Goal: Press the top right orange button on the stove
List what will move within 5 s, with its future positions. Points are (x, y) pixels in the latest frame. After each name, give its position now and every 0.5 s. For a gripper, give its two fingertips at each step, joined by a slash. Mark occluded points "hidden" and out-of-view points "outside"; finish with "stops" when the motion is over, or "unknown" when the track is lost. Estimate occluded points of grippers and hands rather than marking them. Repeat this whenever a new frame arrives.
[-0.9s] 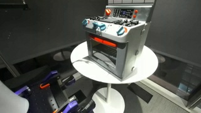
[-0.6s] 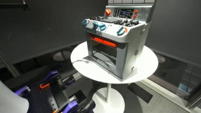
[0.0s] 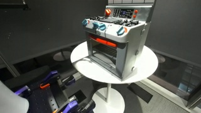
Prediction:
black robot gripper: outside outside outside outside outside outside outside (132, 8)/(144, 11) (133, 10)/(144, 13) (134, 12)/(145, 16) (134, 13)/(145, 17)

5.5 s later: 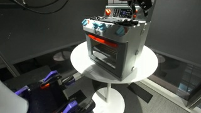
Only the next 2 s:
black robot gripper: (134, 13)/(146, 16) (134, 13)/(146, 17) (130, 9)/(140, 14) (124, 5)/(133, 6) (121, 3)/(130, 0)

